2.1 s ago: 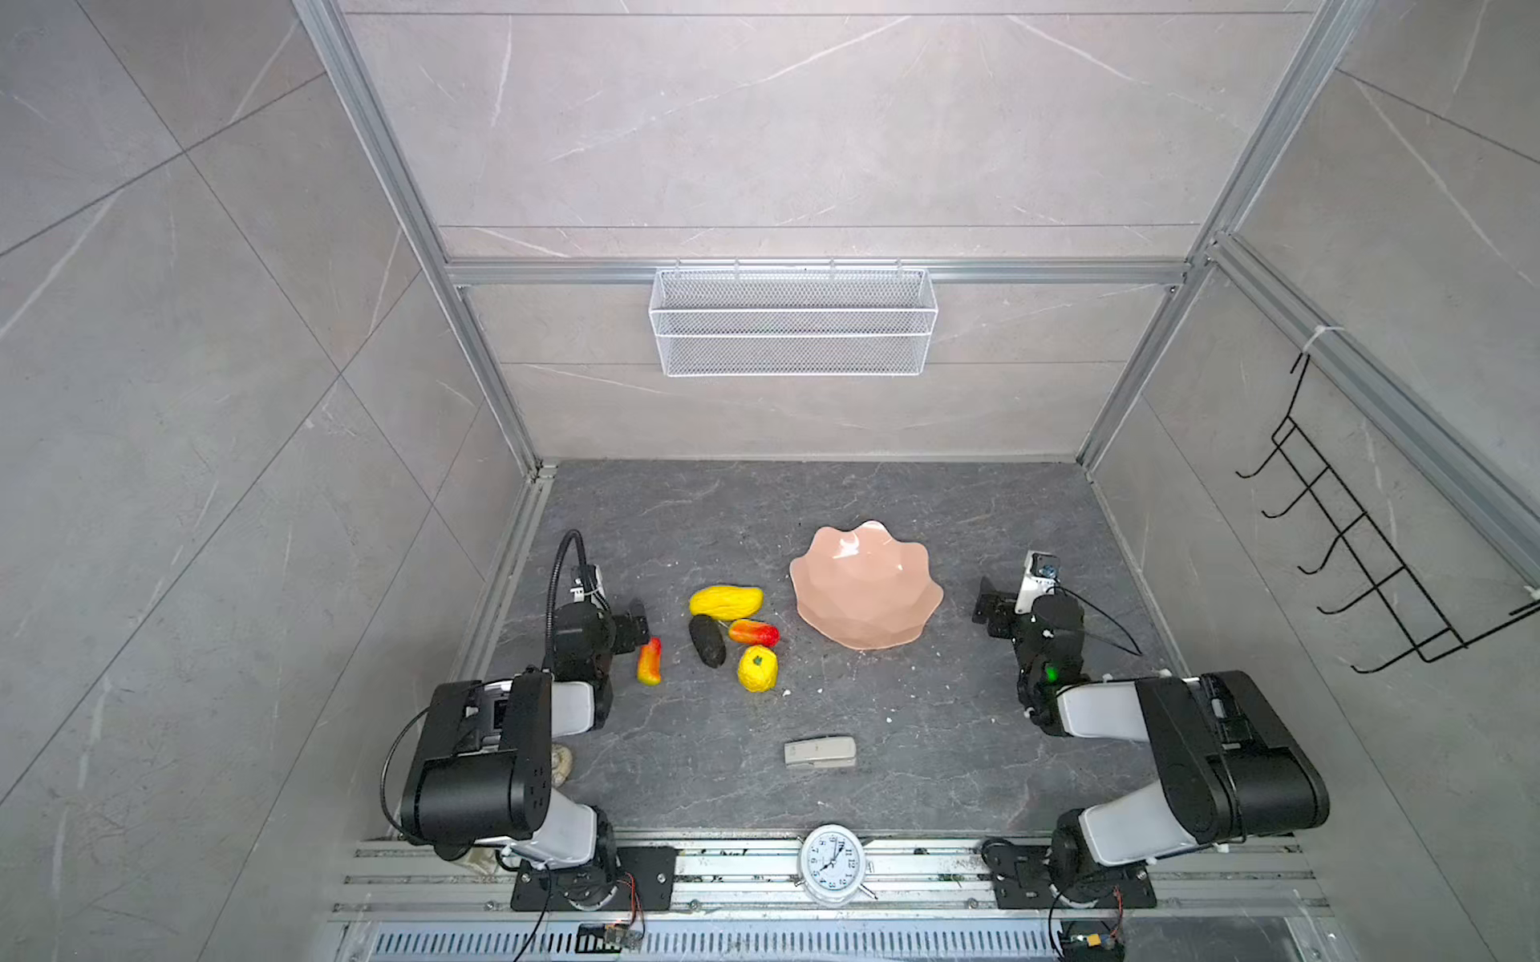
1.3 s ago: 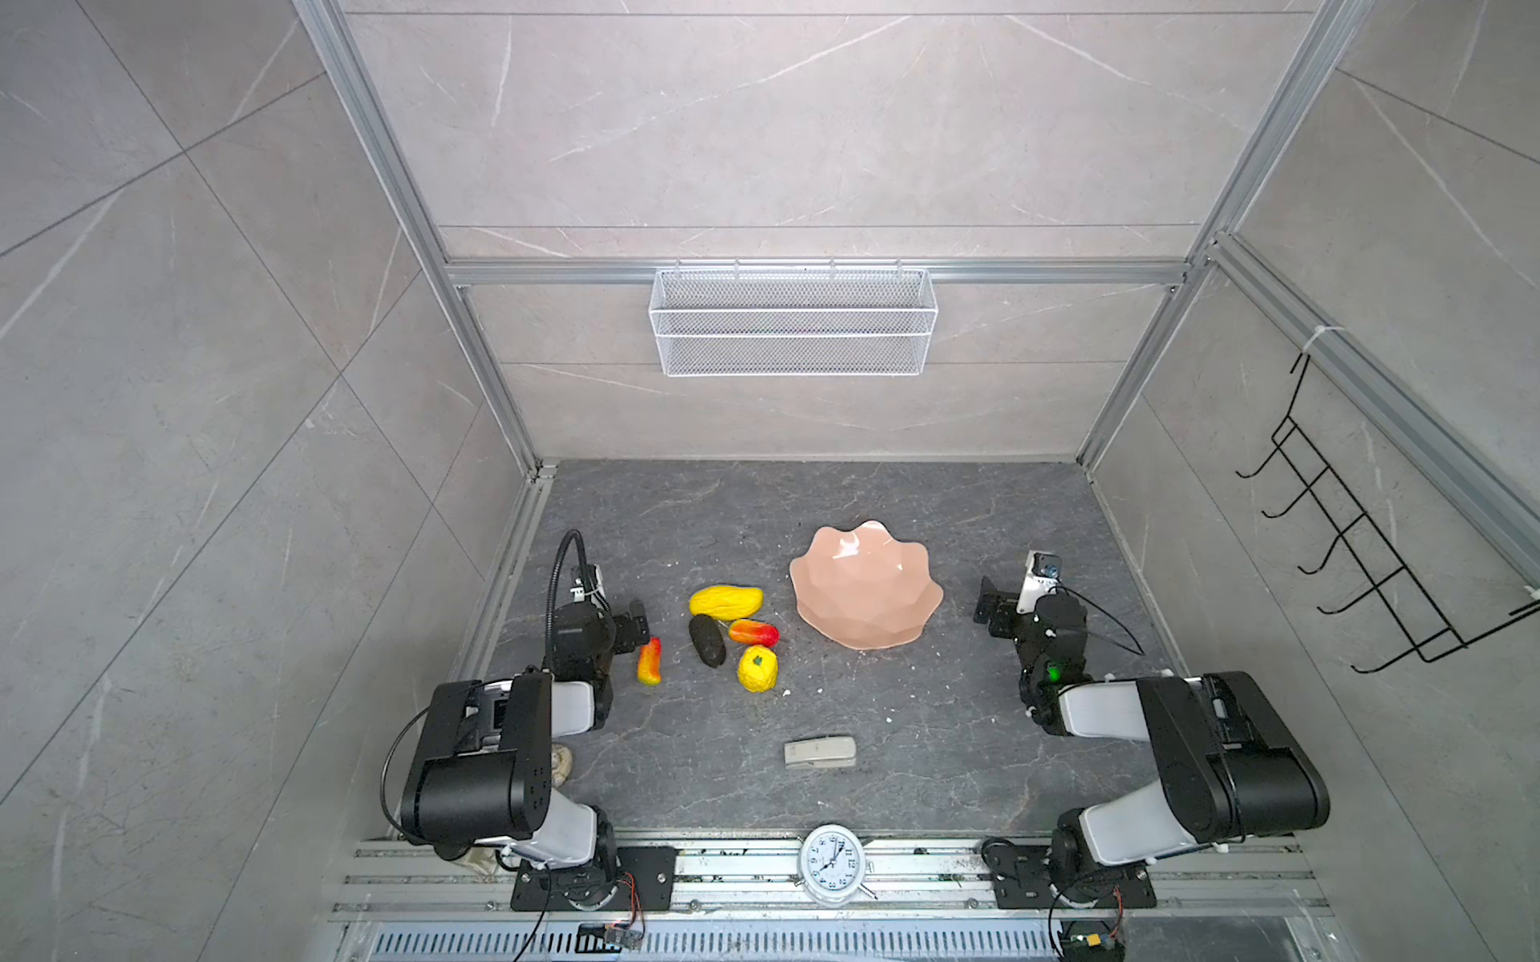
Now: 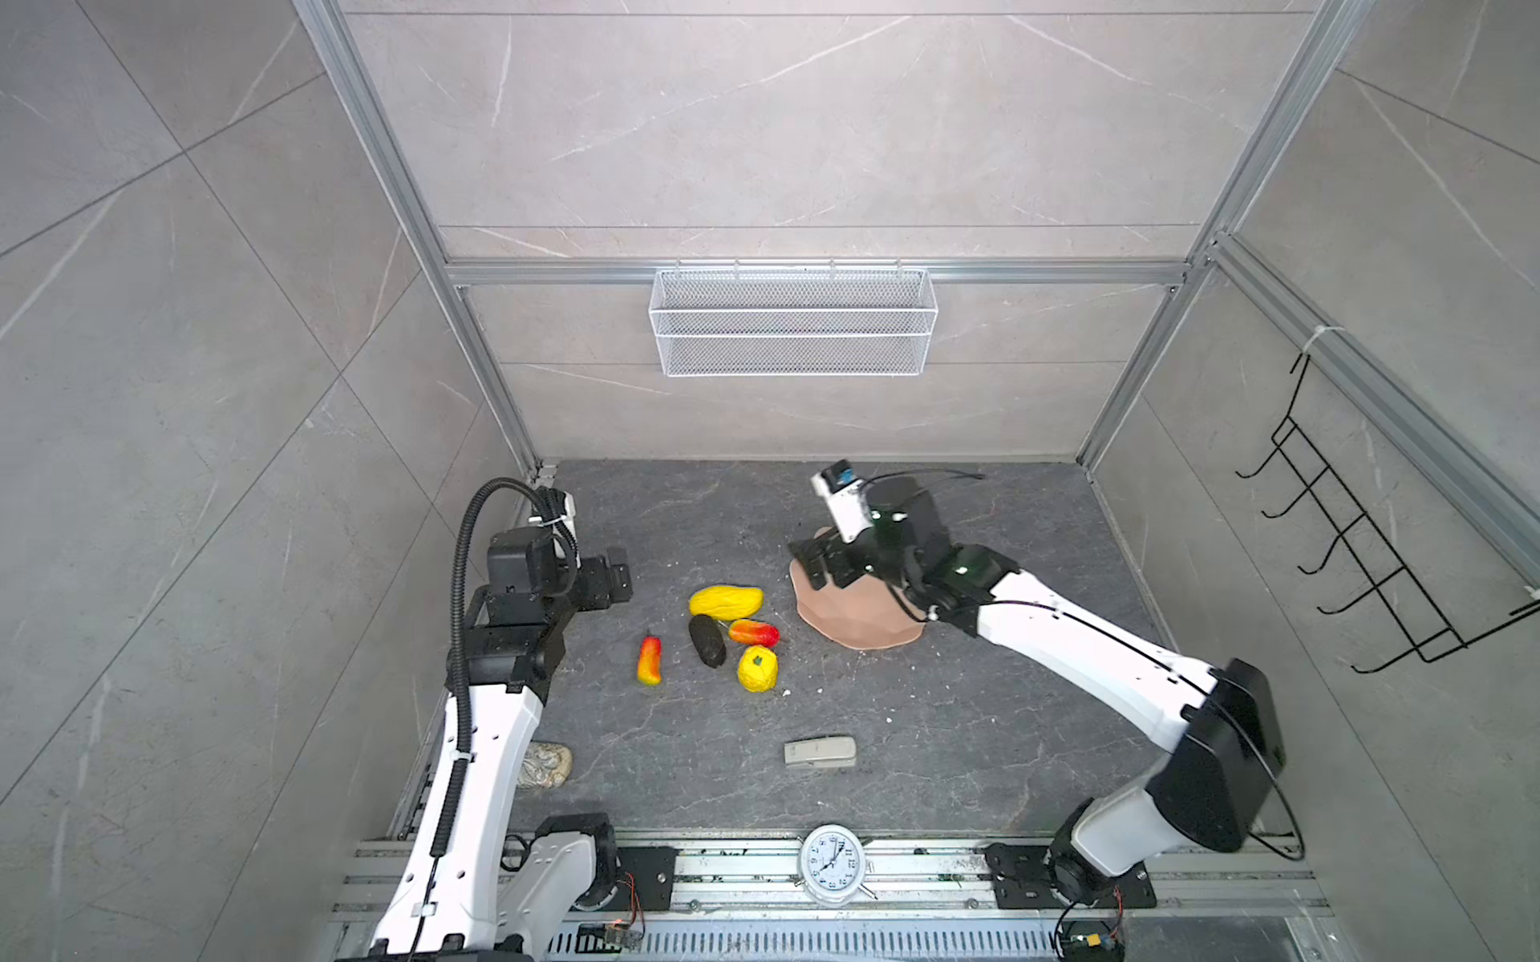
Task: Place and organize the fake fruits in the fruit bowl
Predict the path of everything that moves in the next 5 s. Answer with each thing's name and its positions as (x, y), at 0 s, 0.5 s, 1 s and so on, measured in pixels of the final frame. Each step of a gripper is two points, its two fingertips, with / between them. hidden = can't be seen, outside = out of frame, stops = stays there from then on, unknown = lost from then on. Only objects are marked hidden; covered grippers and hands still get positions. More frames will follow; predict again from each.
long yellow fruit: (727, 601) (727, 601) (727, 604) (729, 597) (774, 566) (859, 550) (869, 585) (871, 587) hidden (871, 587) (871, 587)
left gripper: (630, 587)/(626, 553) (659, 637)/(669, 594) stops
right gripper: (801, 582)/(792, 546) (717, 628)/(731, 599) (717, 613)/(731, 589) (721, 611)/(736, 585) (769, 581)/(784, 557) (852, 568)/(872, 545) (858, 599)/(884, 580) (844, 605)/(874, 580) (785, 622)/(779, 590) (739, 694)/(763, 657) (744, 687)/(768, 660)

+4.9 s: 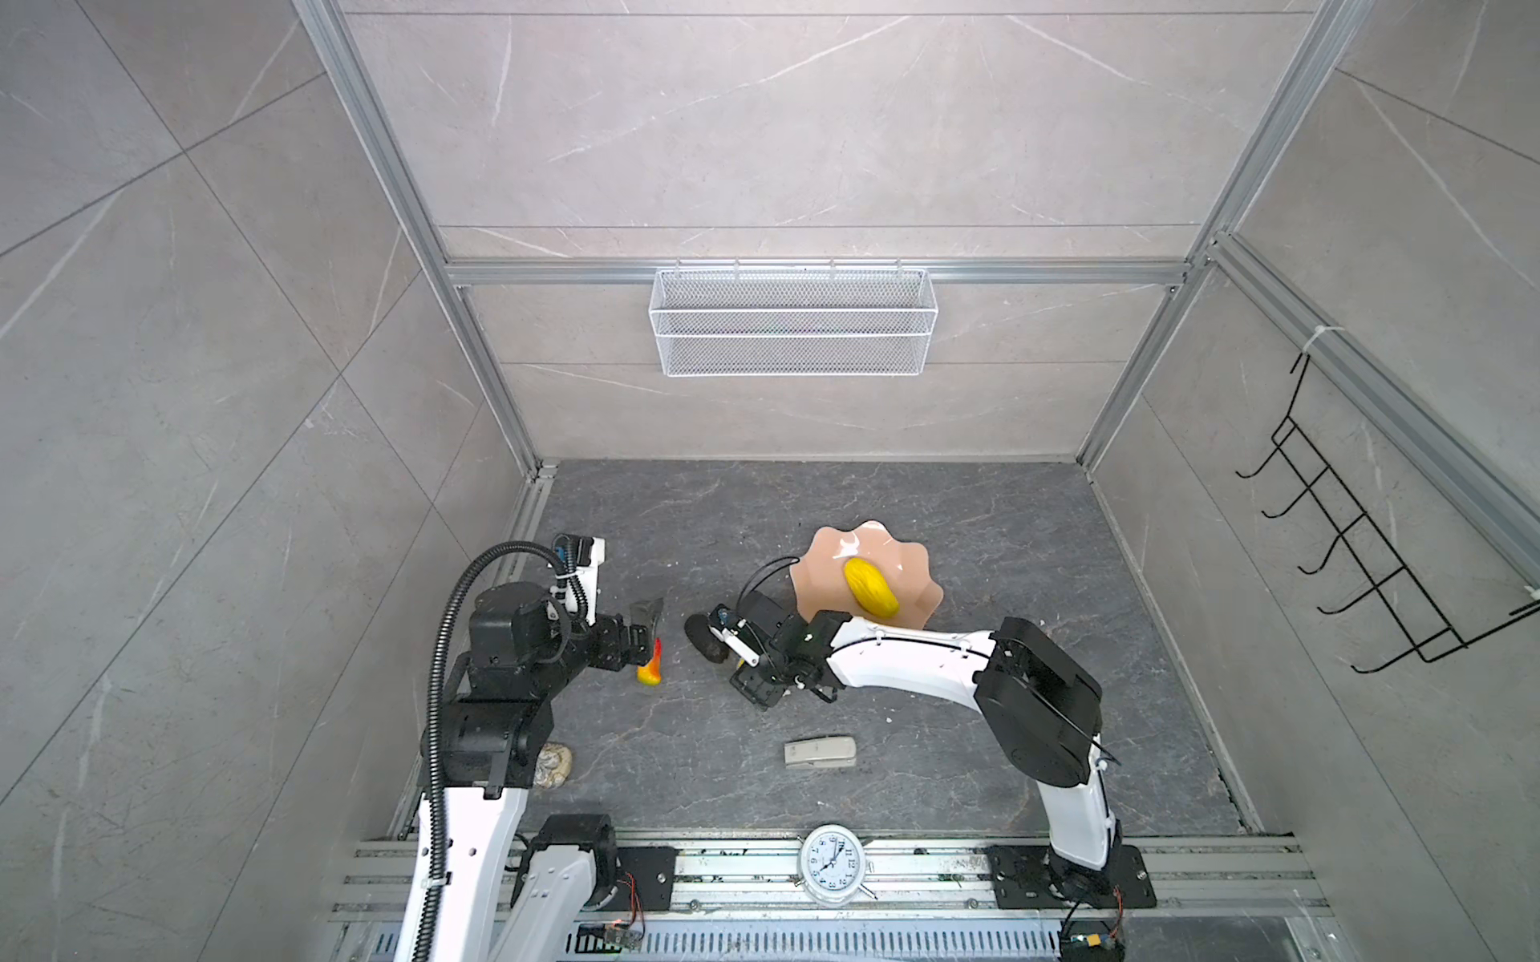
dark avocado: (707, 637) (707, 637) (707, 637) (707, 637) (707, 637) (707, 637) (707, 637) (707, 637) (705, 637) (758, 594) (832, 615)
right gripper: (744, 688)/(768, 661) (748, 683)/(770, 654) (816, 596)/(840, 571) (825, 599)/(851, 577) (827, 598)/(854, 574) (795, 615)/(822, 584) (724, 660)/(742, 625) (690, 660)/(719, 628) (690, 653)/(717, 630) (755, 611)/(778, 587) (828, 630)/(849, 606)

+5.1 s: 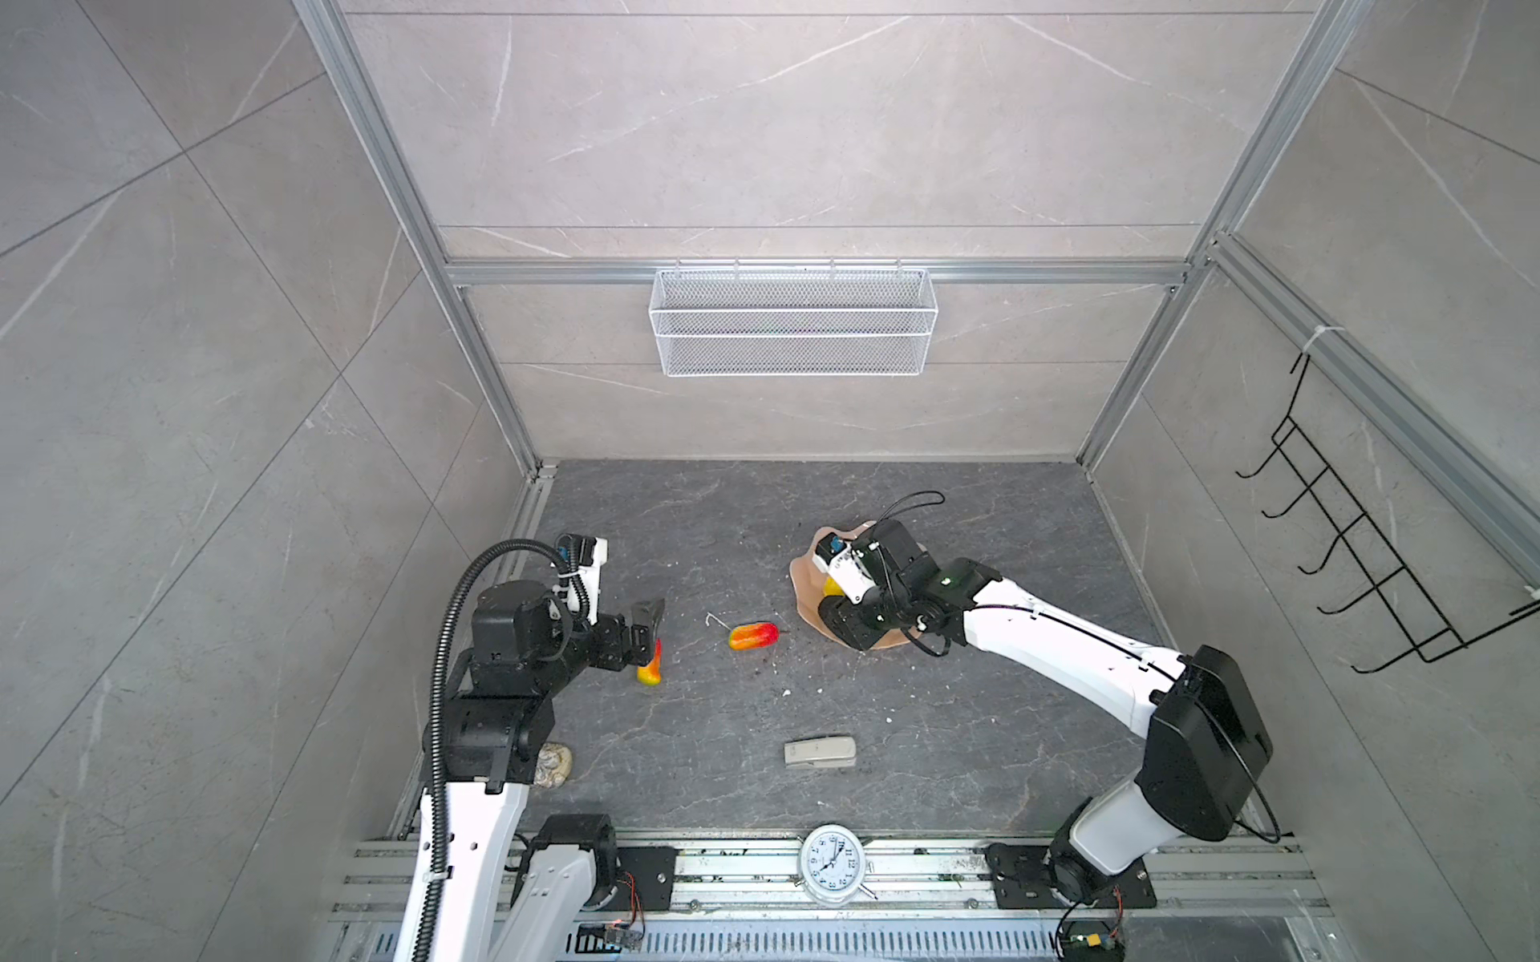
red-orange mango: (753, 635) (753, 635) (753, 635) (753, 635) (753, 635) (753, 635) hidden (758, 642) hidden hidden (912, 585)
right gripper: (837, 635)/(859, 611) (846, 638)/(868, 615) (847, 635)/(868, 613) (843, 626)/(864, 604) (840, 619)/(868, 599) (835, 616)/(866, 590) (745, 656)/(767, 623) (741, 653)/(762, 629) (801, 614)/(824, 597) (890, 564)/(914, 552) (899, 587)/(925, 577)

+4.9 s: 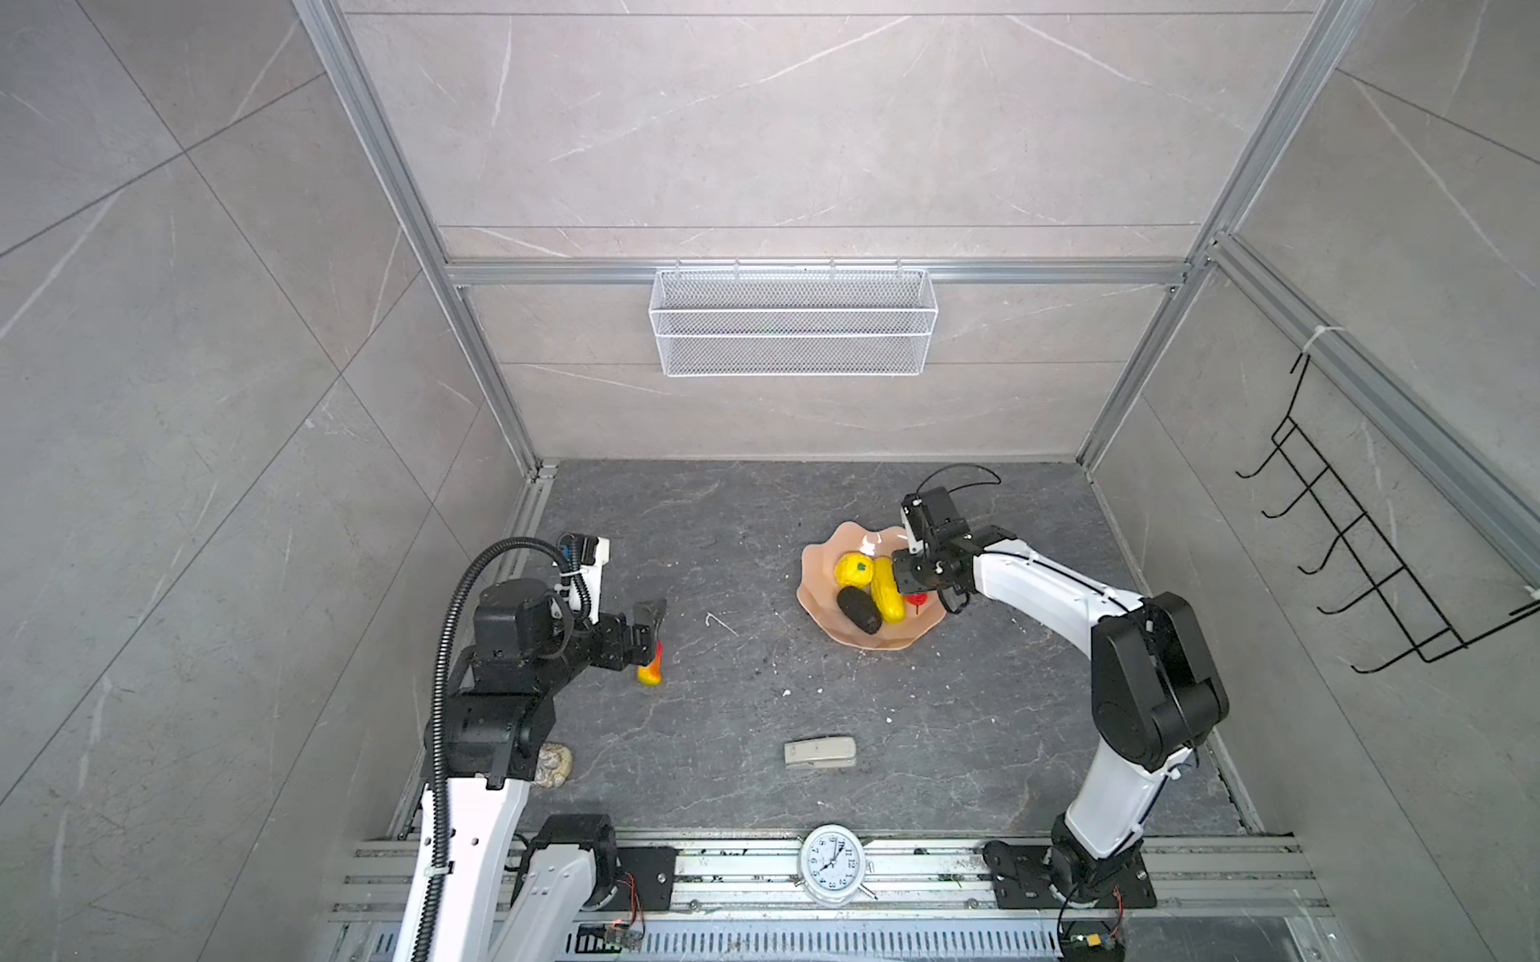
red-yellow mango: (650, 661) (650, 661) (650, 661) (650, 661) (650, 661) hidden hidden hidden hidden (825, 589) (825, 589)
right gripper: (900, 587)/(924, 577) (893, 587)/(929, 575) (769, 624)/(769, 589) (676, 664)/(682, 630) (653, 682)/(667, 651) (678, 690)/(686, 660) (731, 668)/(737, 640) (797, 624)/(806, 597) (819, 612)/(827, 583) (846, 597)/(842, 560) (918, 614)/(919, 579)

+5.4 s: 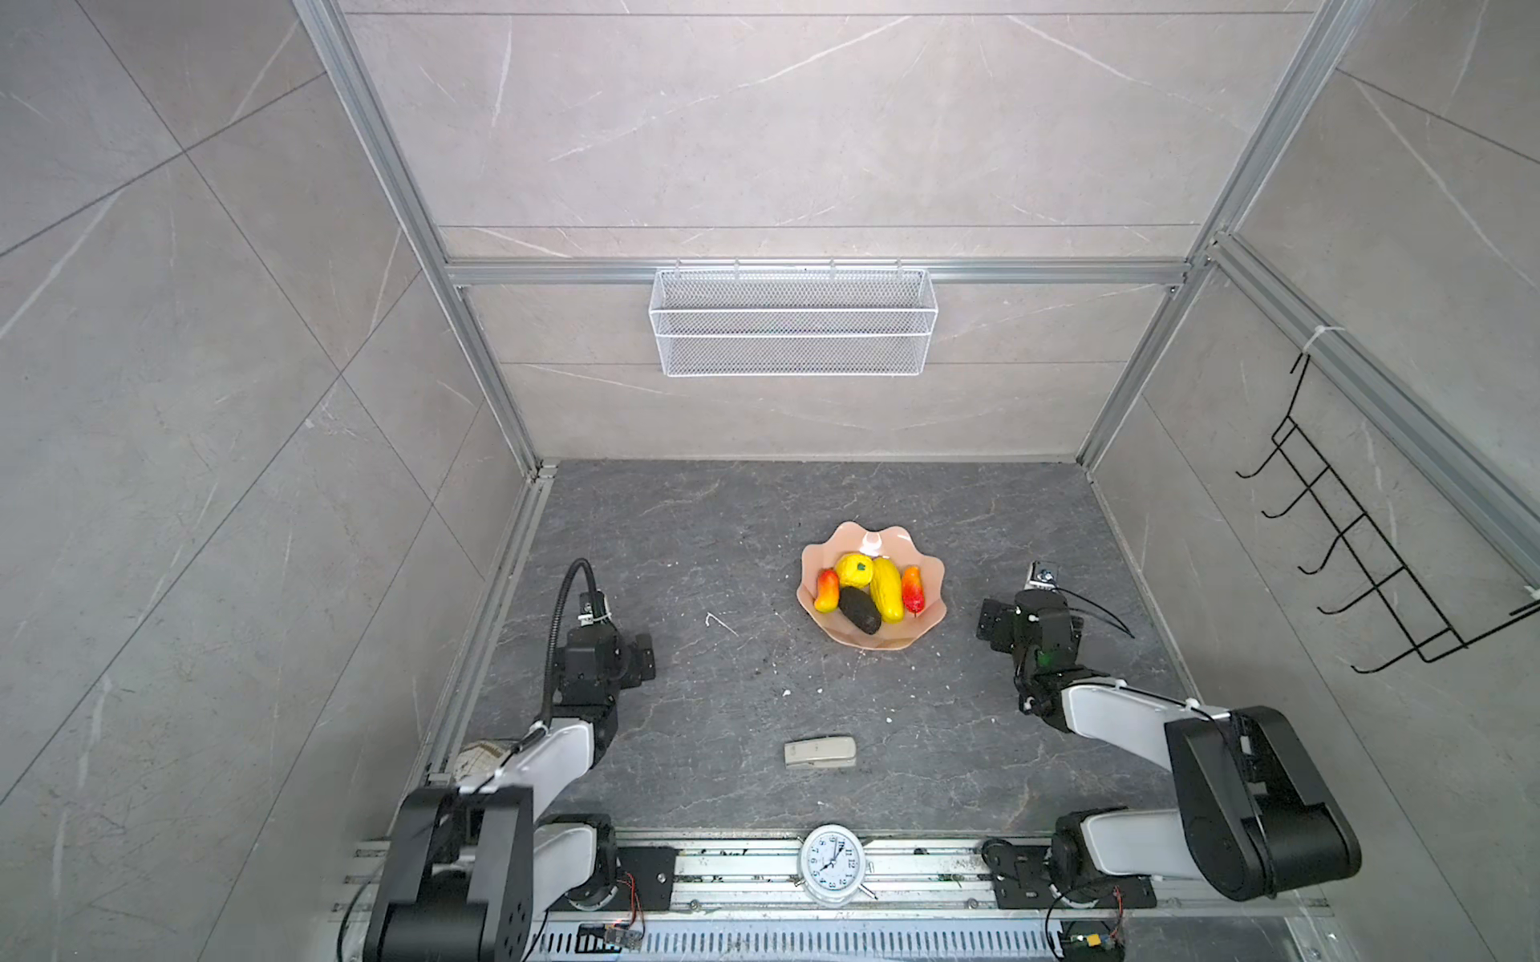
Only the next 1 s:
left gripper: (654, 669)/(650, 637) (646, 637)/(641, 606) (645, 635)/(640, 604)

